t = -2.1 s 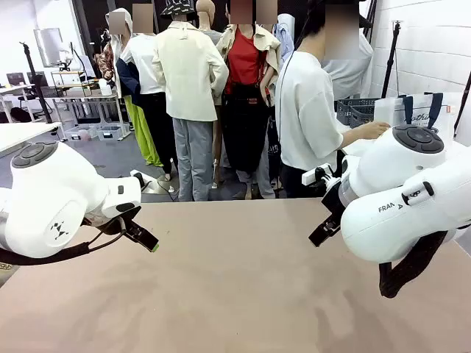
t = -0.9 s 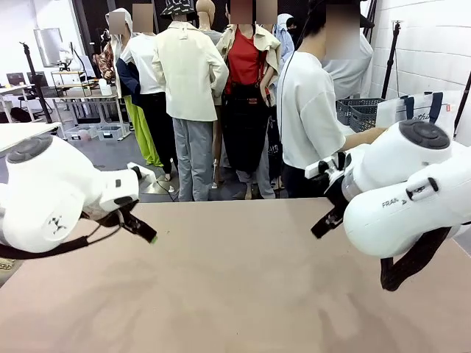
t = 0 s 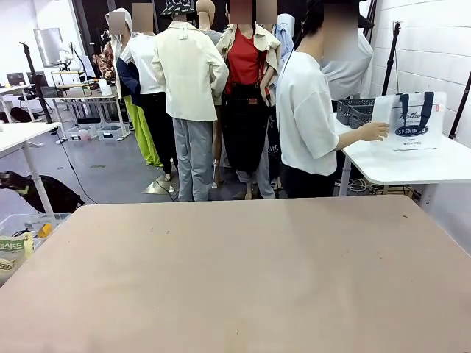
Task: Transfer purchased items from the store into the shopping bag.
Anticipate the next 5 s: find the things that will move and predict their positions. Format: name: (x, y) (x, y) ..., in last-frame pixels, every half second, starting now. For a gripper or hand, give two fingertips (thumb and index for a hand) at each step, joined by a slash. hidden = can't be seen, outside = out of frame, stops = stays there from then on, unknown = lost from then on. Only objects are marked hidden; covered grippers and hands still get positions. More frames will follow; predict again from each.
translucent white shopping bag with navy handles: (408, 121) (389, 123) (375, 120) (361, 121) (319, 130) (267, 147) (242, 167) (235, 225) stops
hand on the left: (380, 123)/(389, 124) (360, 122)/(369, 122) (340, 119)/(349, 119) (319, 120)/(329, 119) (279, 125)/(287, 125) (240, 135)/(244, 138) (231, 150)/(226, 154) (240, 174)/(233, 179) (229, 188)/(223, 194) (214, 201)/(210, 208) (210, 202)/(206, 209)
hand on the right: outside outside outside (319, 178)/(324, 183) (305, 183)/(307, 189) (299, 192)/(302, 198) (303, 199)/(307, 205) (301, 200)/(305, 207) (296, 200)/(300, 207) stops
robot's left gripper: (30, 190)/outside (15, 195)/outside (9, 196)/outside (10, 196)/outside (10, 196)/outside (10, 196)/outside (10, 196)/outside (10, 196)/outside (10, 196)/outside (11, 195)/outside (99, 146)/(69, 144)
robot's right gripper: outside outside outside outside outside outside outside outside outside outside outside/(443, 147)

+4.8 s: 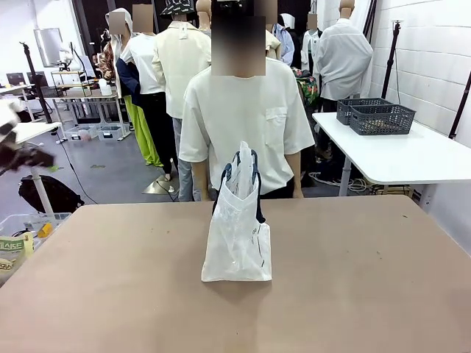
translucent white shopping bag with navy handles: (237, 223) (237, 223) (237, 223) (237, 223) (237, 223) (237, 223) (237, 223) (236, 222) (237, 220) (239, 216) (236, 212)
dark gray plastic basket: (381, 119) (381, 119) (381, 119) (381, 119) (381, 119) (381, 119) (381, 119) (381, 119) (378, 121) (373, 123) (368, 125)
hand on the left: (208, 201)/(205, 209) (213, 203)/(209, 210) (213, 204)/(209, 212) (224, 202)/(221, 210) (276, 191)/(274, 198) outside outside outside outside outside outside
hand on the right: (295, 200)/(299, 207) (299, 201)/(302, 207) (298, 196)/(302, 202) (295, 187)/(298, 193) outside outside outside outside outside outside outside
robot's left gripper: (53, 169)/(18, 169) (152, 121)/(126, 119) (179, 120)/(154, 124) (186, 124)/(161, 127) (244, 135)/(220, 141) (240, 153)/(217, 158) (247, 159)/(224, 164) (250, 167)/(227, 170) (245, 169)/(230, 171) (239, 169)/(234, 169) (218, 162)/(217, 162)
robot's right gripper: outside (403, 123)/(369, 127) (381, 135)/(350, 139) (374, 136)/(343, 141) (302, 149)/(275, 151) (277, 161)/(251, 159) (273, 176)/(247, 175) (270, 185)/(244, 184) (263, 188)/(244, 188) (259, 188)/(253, 188) (274, 181)/(274, 181)

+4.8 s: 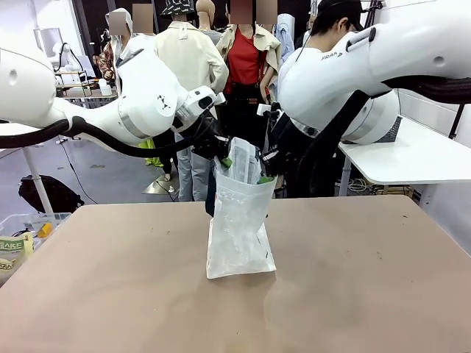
translucent white shopping bag with navy handles: (241, 214) (230, 208) (219, 203) (215, 208) (213, 211) stops
dark gray plastic basket: (369, 125) (365, 126) (361, 127) (356, 129) (346, 135) (328, 150) (306, 168) (303, 184) (306, 194) (309, 202) (313, 210)
brown spiral notebook: hidden hidden hidden hidden hidden (321, 152) (303, 169) (300, 186) (302, 195) (304, 203) (307, 210)
hand on the left: outside outside outside outside outside (293, 146)/(294, 153) (277, 151)/(275, 159) (272, 156)/(270, 164) (279, 170)/(280, 178) (288, 186)/(294, 193) (297, 203)/(308, 208)
hand on the right: outside outside outside outside outside outside (330, 144)/(334, 150) (330, 151)/(335, 162) (330, 158)/(336, 168) (330, 163)/(337, 172) (330, 169)/(338, 176)
robot's left gripper: (230, 165)/(229, 165) (186, 163)/(186, 163) (158, 169)/(158, 169) (172, 164)/(171, 164) (183, 164)/(182, 164) stops
robot's right gripper: (266, 184)/(265, 184) (285, 178)/(284, 178) (279, 179)/(279, 179) (264, 185)/(264, 185) (258, 187)/(257, 187) stops

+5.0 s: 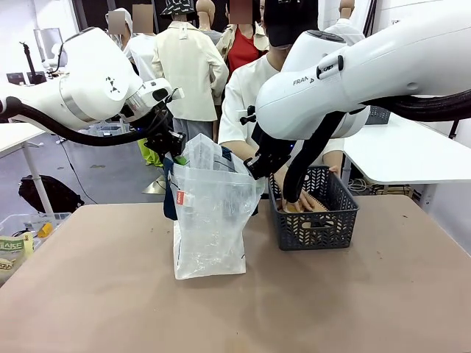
brown spiral notebook: (307, 210) (307, 209) (304, 193) (292, 171) (252, 139) (237, 122) (225, 133) (225, 156) (220, 212) (219, 226) (219, 227)
black scissors: (306, 213) (307, 211) (310, 196) (305, 175) hidden (243, 115) (229, 135) (226, 160) (217, 224) (214, 240) (214, 241)
thin dark pen: hidden hidden hidden hidden (235, 105) (231, 98) (221, 104) (219, 121) hidden hidden hidden
hand on the left: (297, 203)/(308, 208) (298, 201)/(307, 208) (298, 176)/(307, 182) (288, 145)/(298, 150) (255, 112)/(255, 118) (240, 97)/(245, 101) (235, 105)/(233, 111) (236, 130)/(230, 141) (233, 149)/(215, 164) (251, 147)/(241, 156) (284, 169)/(278, 174)

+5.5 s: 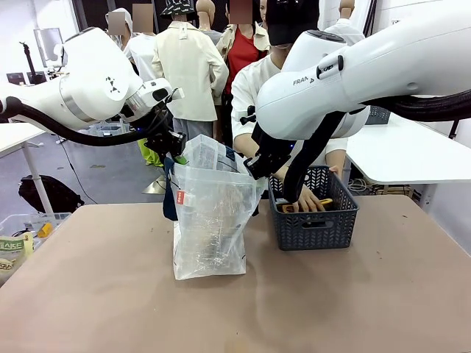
yellow utility knife: (311, 205) (310, 204) (310, 199) (313, 168) (261, 133) (234, 135) (220, 160) (201, 232) (197, 248) stops
chunky black stationery item: (312, 218) (312, 217) (310, 213) (308, 183) (253, 144) (233, 148) (219, 173) hidden hidden hidden hidden
hand on the left: (324, 210)/(316, 213) (322, 209)/(314, 213) (321, 206)/(315, 212) (323, 177)/(317, 185) (267, 139)/(259, 148) (243, 136)/(237, 154) (231, 158)/(220, 171) (231, 155)/(216, 167) (266, 180)/(255, 189) (301, 207)/(294, 213) (301, 208)/(296, 213)

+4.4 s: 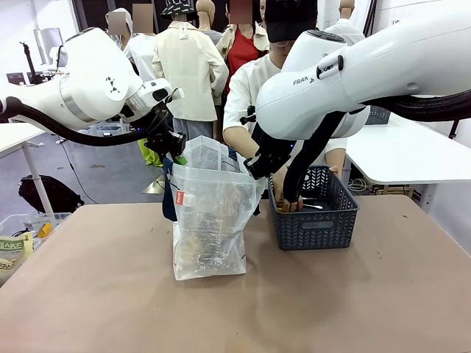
yellow tape roll: (283, 207) (283, 207) (284, 205) (284, 192) (283, 168) (204, 134) (203, 155) (194, 222) (188, 257) stops
white marker pen: (300, 204) (299, 205) (299, 203) (299, 186) (298, 162) (230, 133) (222, 156) hidden hidden hidden hidden
hand on the left: (301, 207)/(294, 213) (301, 207)/(295, 213) (302, 205)/(297, 211) (305, 190)/(298, 197) (287, 154)/(279, 162) (241, 135)/(232, 142) (223, 151)/(216, 160) (227, 152)/(221, 155) (262, 165)/(256, 166) (313, 196)/(306, 202) (310, 194)/(303, 198)

